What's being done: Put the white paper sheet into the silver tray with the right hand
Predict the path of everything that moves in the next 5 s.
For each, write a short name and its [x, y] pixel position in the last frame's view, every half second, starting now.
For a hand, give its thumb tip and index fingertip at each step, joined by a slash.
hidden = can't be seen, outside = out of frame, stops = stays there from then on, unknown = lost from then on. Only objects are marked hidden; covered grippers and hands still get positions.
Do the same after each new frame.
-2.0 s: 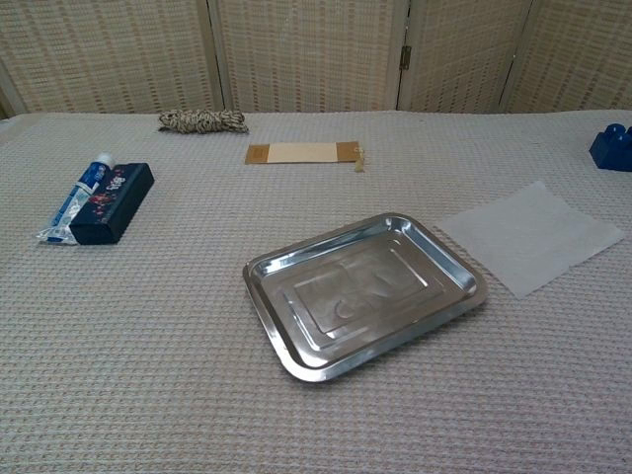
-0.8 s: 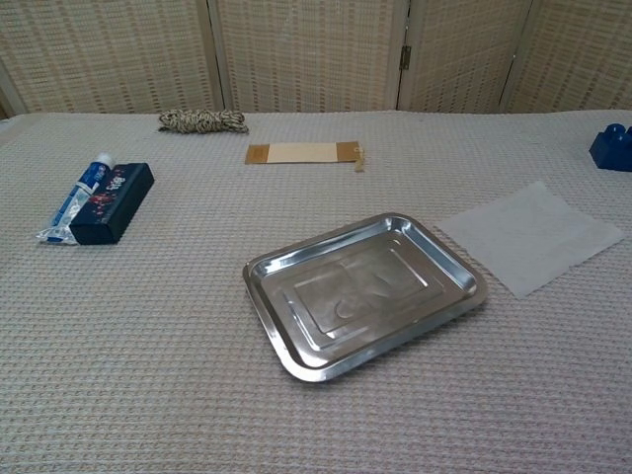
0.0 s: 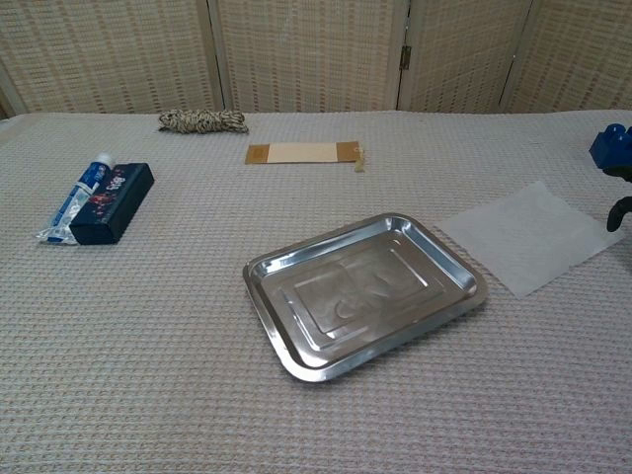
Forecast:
white paper sheet: [529, 236] [529, 236] [529, 236] [527, 235] [524, 232] [519, 209] [469, 176] [397, 214] [366, 263] [364, 284] [364, 286]
right robot hand: [630, 260]/[611, 229] [600, 264]/[577, 235] [584, 261]/[561, 237] [575, 262]/[564, 244] [569, 256]/[568, 242] [558, 219]/[561, 206] [512, 172]/[517, 157] [455, 224]/[456, 209] [426, 272]/[425, 256] [419, 293]/[418, 278] [419, 297]/[420, 283]

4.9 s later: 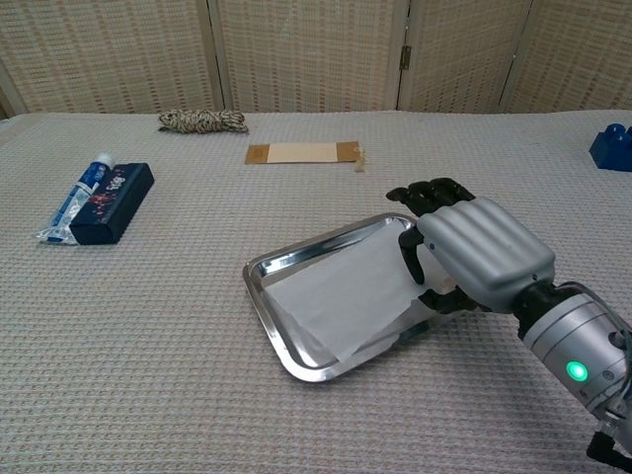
white paper sheet: [365, 286] [360, 282] [364, 284] [361, 290] [359, 295] [343, 286] [351, 277] [360, 286] [366, 294] stops
right robot hand: [420, 297]/[421, 283] [415, 295]/[417, 281] [418, 294]/[387, 229] [415, 300]/[371, 208] [409, 309]/[367, 216] [387, 296]/[359, 222] [397, 288]/[365, 219] [418, 299]/[371, 230] [432, 308]/[374, 235] [508, 271]/[453, 176] outside

